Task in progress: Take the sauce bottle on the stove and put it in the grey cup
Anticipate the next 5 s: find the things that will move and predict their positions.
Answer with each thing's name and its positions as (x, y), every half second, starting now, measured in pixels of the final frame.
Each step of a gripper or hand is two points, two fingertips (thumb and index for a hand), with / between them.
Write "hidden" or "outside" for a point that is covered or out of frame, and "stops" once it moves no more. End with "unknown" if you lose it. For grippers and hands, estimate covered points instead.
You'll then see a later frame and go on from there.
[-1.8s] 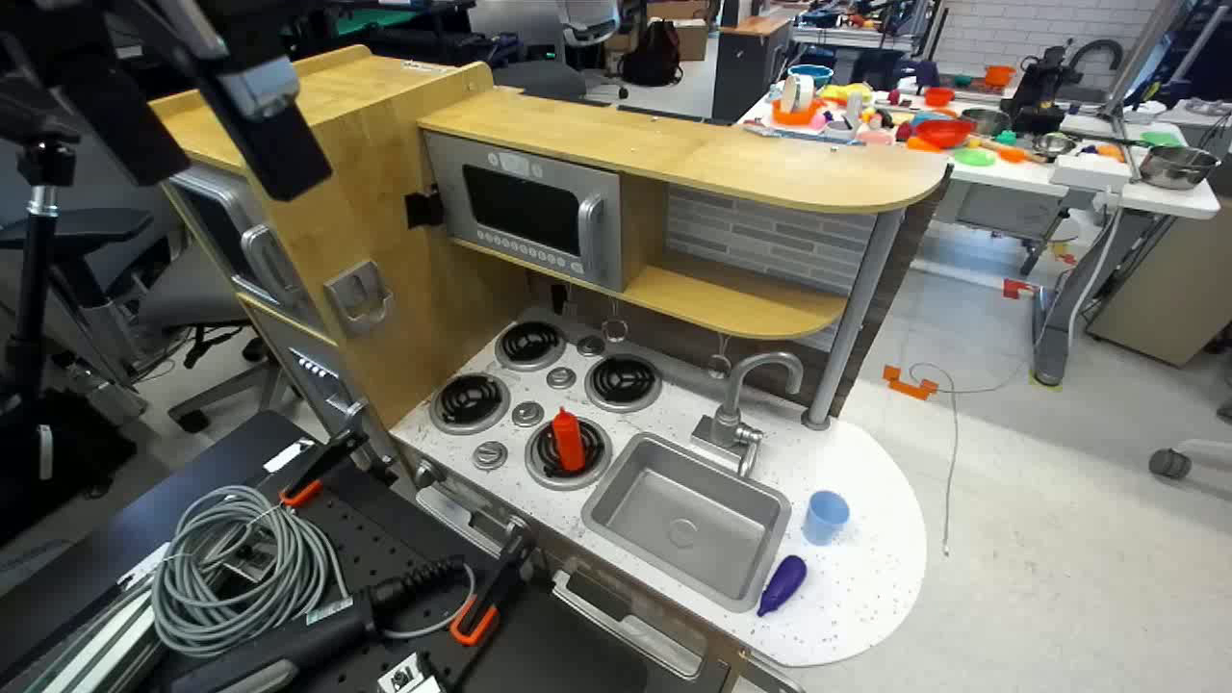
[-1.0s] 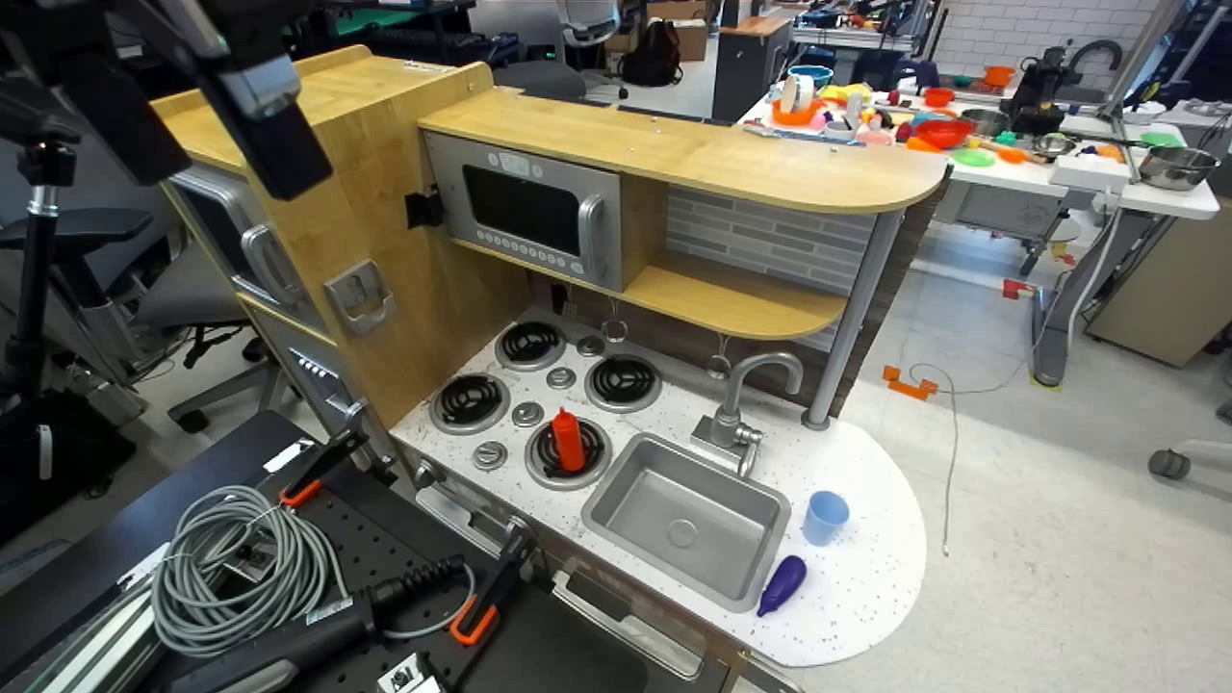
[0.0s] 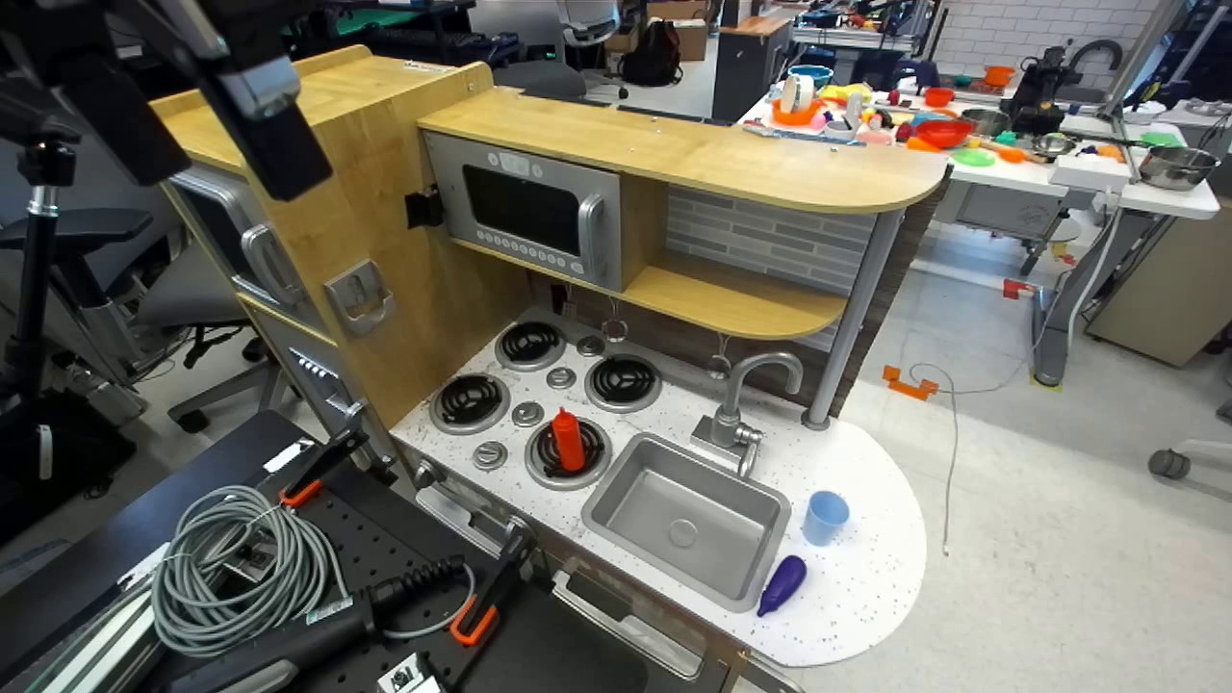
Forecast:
red sauce bottle: (568, 441) (568, 441) (568, 441) (568, 441) (568, 441) (568, 441) (568, 441) (568, 441) (568, 441) (569, 441) (603, 454)
gripper: (303, 190)/(173, 181) (303, 199)/(174, 188) (393, 326)/(287, 308) (466, 406)/(383, 390) (515, 422)/(442, 407) (548, 421)/(484, 405) (565, 423)/(507, 408) (580, 427)/(526, 412) (588, 434)/(537, 420) (583, 436)/(559, 429) (610, 438)/(588, 431)

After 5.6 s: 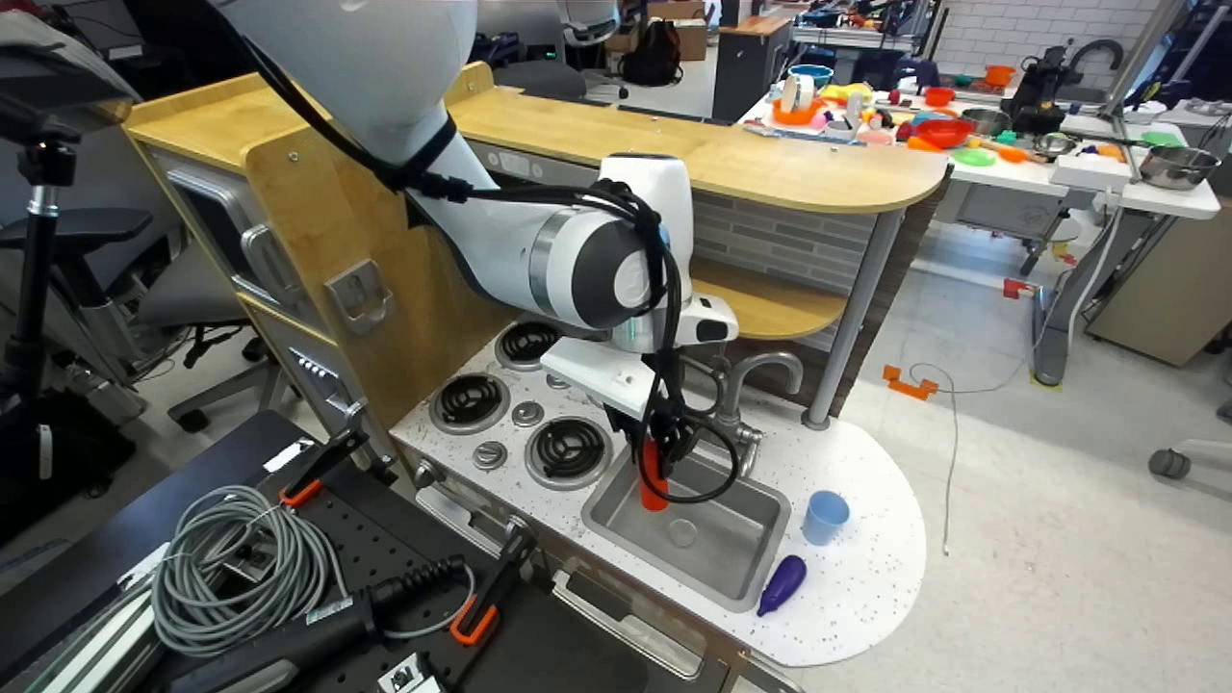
red sauce bottle: (653, 474) (699, 485) (743, 494) (768, 489) (809, 505) (856, 512) (882, 491) (874, 464) (830, 447) (824, 463) (839, 469)
gripper: (666, 475)/(643, 462) (726, 507)/(702, 489) (759, 504)/(737, 480) (782, 503)/(767, 476) (814, 514)/(802, 485) (879, 541)/(866, 508) (897, 503)/(883, 472) (889, 479)/(875, 450) (838, 460)/(826, 434) (832, 478)/(822, 452) (848, 484)/(838, 457)

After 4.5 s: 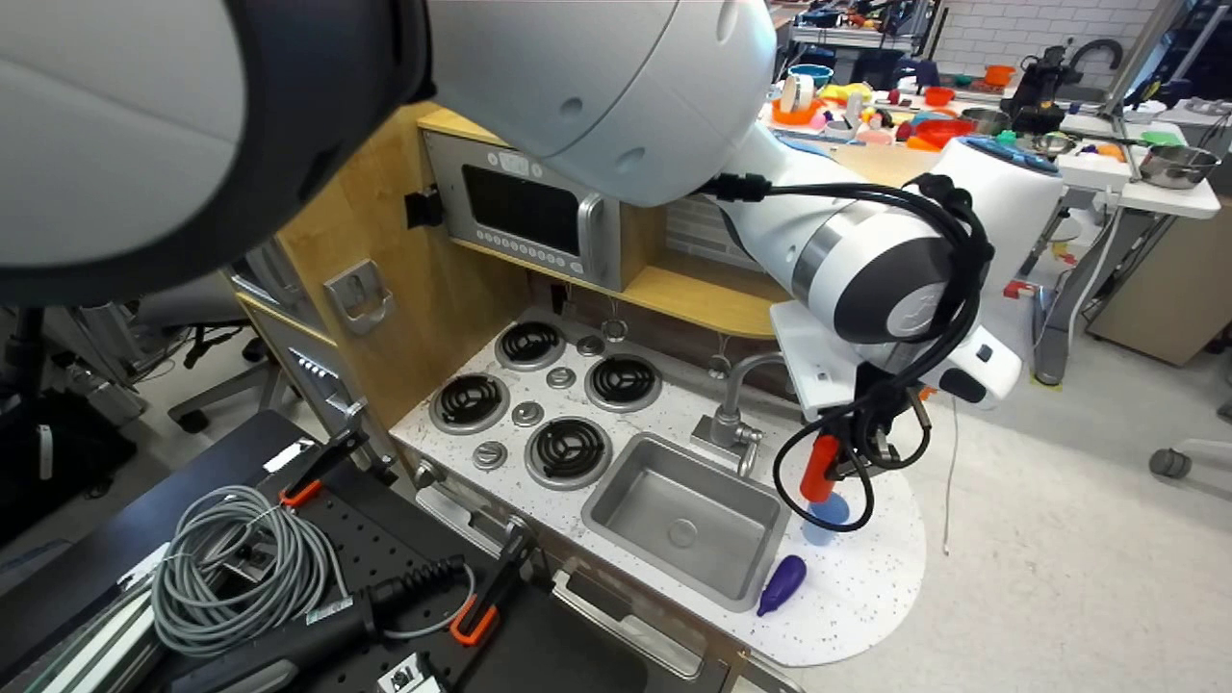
red sauce bottle: (824, 464) (840, 469) (868, 480) (876, 477) (867, 466) (856, 463) (848, 468) (847, 477) (850, 488) (852, 494) (841, 492)
human hand on the left: outside outside outside outside outside outside outside outside outside (310, 52)/(293, 60) (233, 75)/(216, 80)
human hand on the right: outside outside outside outside outside outside outside outside outside (337, 52)/(350, 62) (286, 64)/(281, 72)
gripper: (833, 478)/(823, 453) (849, 484)/(839, 457) (881, 498)/(870, 470) (890, 497)/(879, 469) (879, 477)/(868, 451) (868, 479)/(856, 453) (863, 481)/(849, 455) (860, 486)/(845, 460) (865, 501)/(849, 476) stops

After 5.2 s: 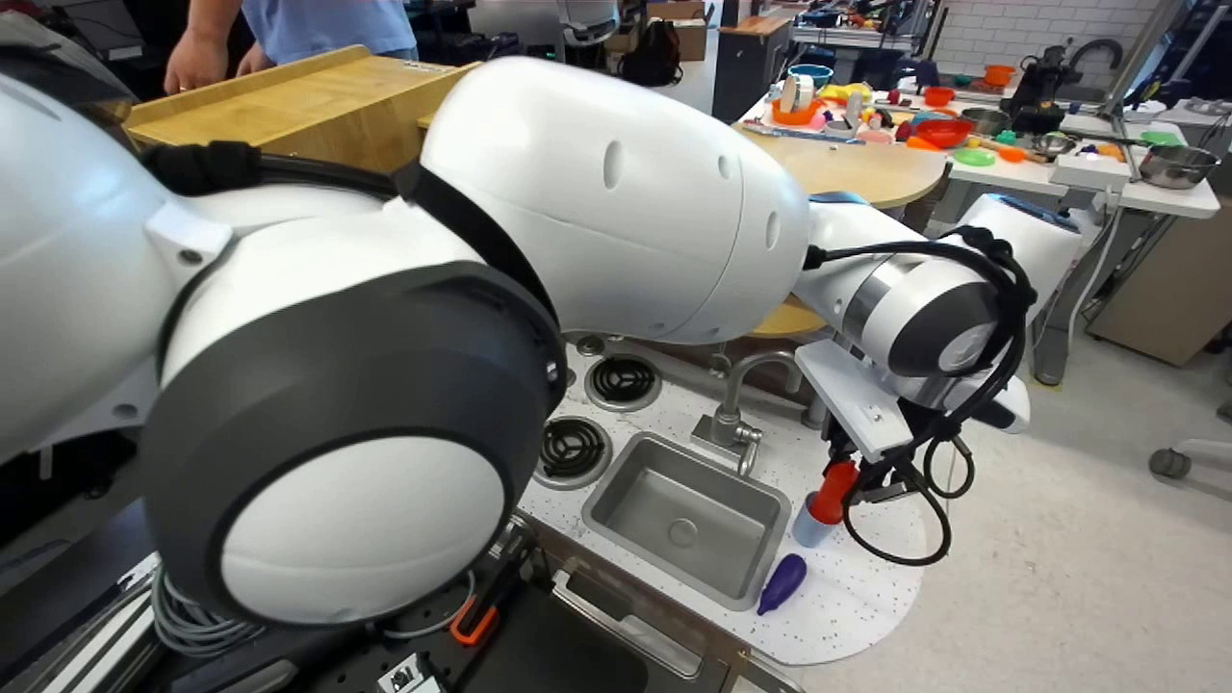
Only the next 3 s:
red sauce bottle: (834, 491) (813, 511) stops
gripper: (850, 505)/(833, 480) (846, 518)/(816, 474) (959, 514)/(896, 456) (954, 463)/(879, 415) (853, 465)/(779, 428) (785, 466)/(712, 443) (699, 497)/(628, 475)

